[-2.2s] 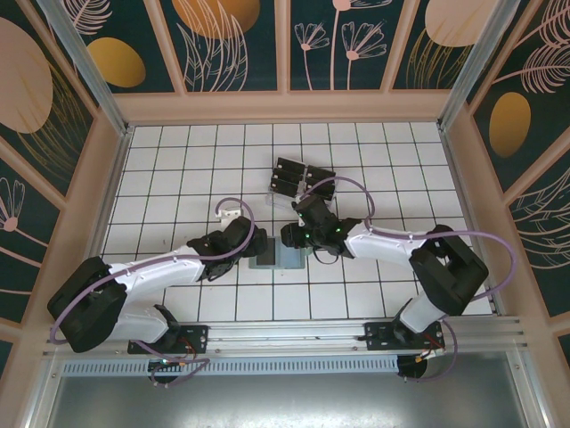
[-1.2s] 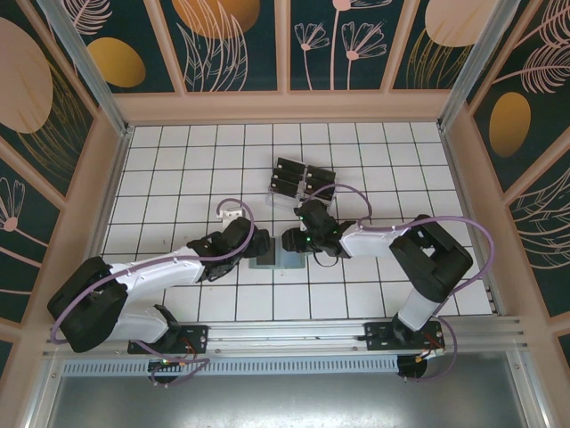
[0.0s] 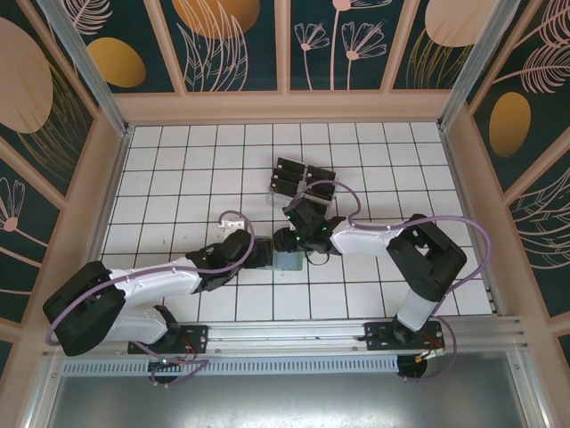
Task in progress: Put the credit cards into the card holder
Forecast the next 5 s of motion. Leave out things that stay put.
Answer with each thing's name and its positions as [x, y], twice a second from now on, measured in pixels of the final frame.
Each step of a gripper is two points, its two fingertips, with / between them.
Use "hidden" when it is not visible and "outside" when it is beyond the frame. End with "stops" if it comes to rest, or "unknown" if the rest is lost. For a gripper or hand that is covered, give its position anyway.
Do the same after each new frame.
robot's left gripper: [235, 247]/[265, 246] [235, 246]/[265, 244] [235, 246]/[265, 245] [232, 250]/[262, 251] [240, 246]/[269, 249] [238, 250]/[267, 255] [241, 250]/[270, 256] [241, 253]/[270, 260] [240, 252]/[269, 258] [240, 252]/[269, 257] [232, 251]/[262, 254]

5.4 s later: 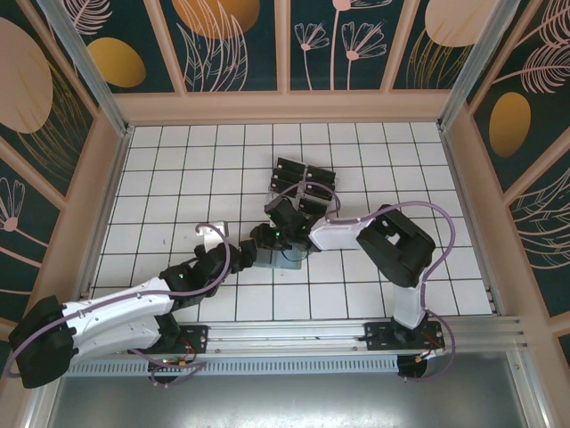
black credit card: [284, 186] [284, 186] [284, 186] [284, 186] [284, 186] hidden hidden hidden hidden [274, 234] [277, 236]
robot's left gripper: [217, 243]/[249, 240] [219, 244]/[250, 242] [219, 231]/[251, 228] [219, 226]/[250, 224] [220, 226]/[251, 224] [221, 227]/[252, 226] [222, 227]/[253, 226] [221, 226]/[252, 224] [214, 239]/[245, 237] [205, 252]/[236, 247] [204, 257]/[235, 251]
robot's right gripper: [253, 240]/[264, 241] [263, 210]/[274, 210] [307, 193]/[319, 191] [308, 199]/[317, 193] [313, 202]/[318, 197] [314, 196]/[314, 196] [313, 192]/[313, 191] [295, 172]/[295, 172] [287, 224]/[287, 224] [280, 235]/[280, 235] [283, 240]/[283, 240]

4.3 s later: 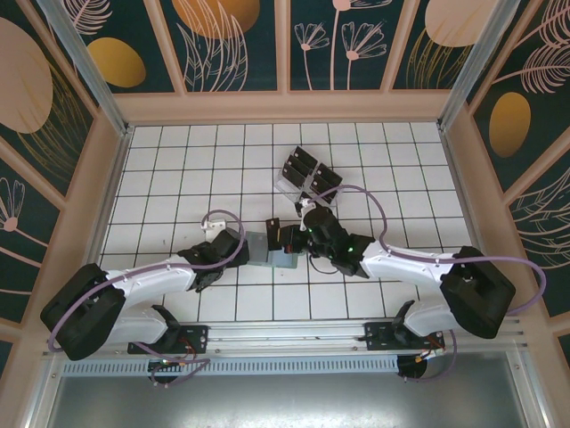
black credit card: [273, 234] [276, 236] [278, 238] [281, 240] stops
robot's left gripper: [209, 249]/[239, 245] [203, 256]/[234, 251] [214, 261]/[245, 256] [220, 256]/[250, 251] [226, 254]/[256, 251] [223, 256]/[254, 253] [223, 256]/[253, 252] [223, 257]/[253, 252] [223, 257]/[253, 252] [215, 256]/[246, 253] [216, 254]/[247, 253]
robot's right gripper: [280, 233]/[280, 233] [282, 239]/[282, 239] [284, 240]/[284, 240] [288, 239]/[288, 239] stops

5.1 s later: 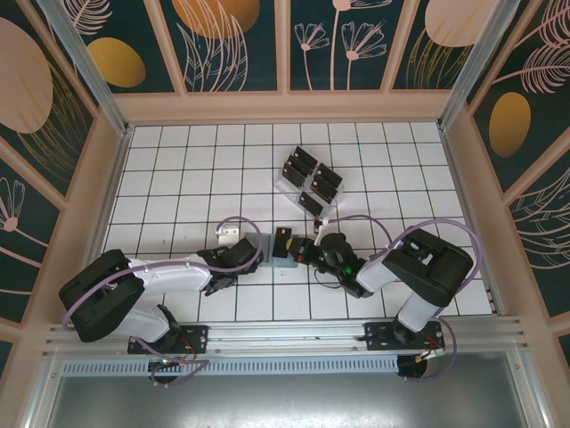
black credit card: [281, 243] [280, 243] [278, 243] [275, 246] [276, 248] [275, 250] [272, 250] [267, 250] [265, 250] stops
robot's left gripper: [216, 254]/[247, 253] [216, 255]/[247, 253] [216, 255]/[247, 253] [216, 256]/[247, 253] [216, 256]/[247, 253] [216, 256]/[247, 253] [216, 256]/[247, 253] [216, 256]/[246, 253] [219, 248]/[250, 246] [212, 239]/[243, 235] [210, 252]/[241, 249]
robot's right gripper: [289, 241]/[289, 241] [287, 241]/[287, 241] [287, 243]/[287, 243] [282, 245]/[282, 245] [284, 248]/[284, 248] [283, 250]/[283, 250] [281, 250]/[281, 250] [275, 249]/[275, 249] [272, 242]/[276, 245] stops

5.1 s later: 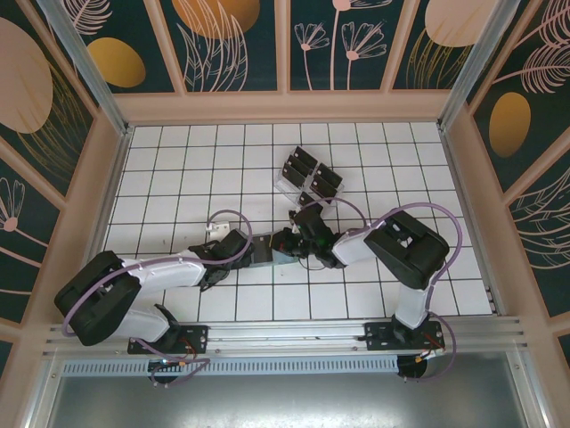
robot's left gripper: [210, 253]/[241, 249] [211, 253]/[242, 249] [211, 247]/[241, 243] [205, 248]/[236, 244] [204, 253]/[235, 248] [204, 253]/[235, 248] [204, 253]/[235, 248] [203, 253]/[234, 248] [198, 241]/[230, 234] [198, 239]/[229, 233] [196, 251]/[227, 244]
robot's right gripper: [271, 243]/[272, 243] [266, 243]/[267, 243] [272, 231]/[279, 233] [270, 236]/[273, 236] [262, 240]/[264, 240] [264, 242]/[268, 242] [261, 242]/[265, 242] [258, 243]/[263, 243] [255, 229]/[262, 229] [257, 238]/[264, 237] [257, 247]/[264, 246]

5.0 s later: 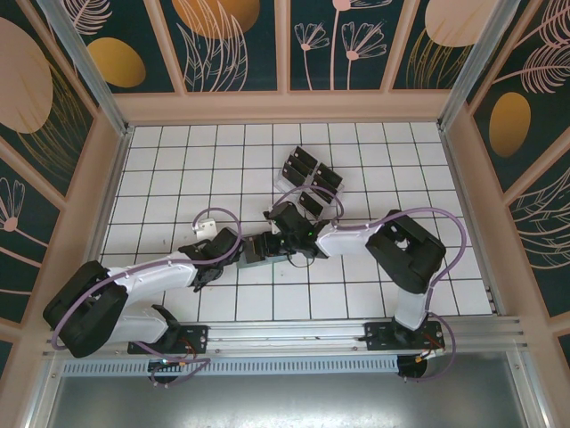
robot's left gripper: [196, 251]/[227, 244] [198, 253]/[228, 243] [200, 254]/[229, 244] [200, 253]/[229, 243] [205, 246]/[235, 239] [213, 241]/[243, 237] stops
robot's right gripper: [257, 247]/[264, 247] [258, 247]/[266, 247] [252, 248]/[259, 247] [258, 247]/[266, 247] [269, 246]/[277, 246] [268, 241]/[275, 241] [265, 240]/[273, 241] [266, 245]/[273, 245] [266, 246]/[273, 246] [260, 246]/[267, 246] [260, 247]/[267, 247]

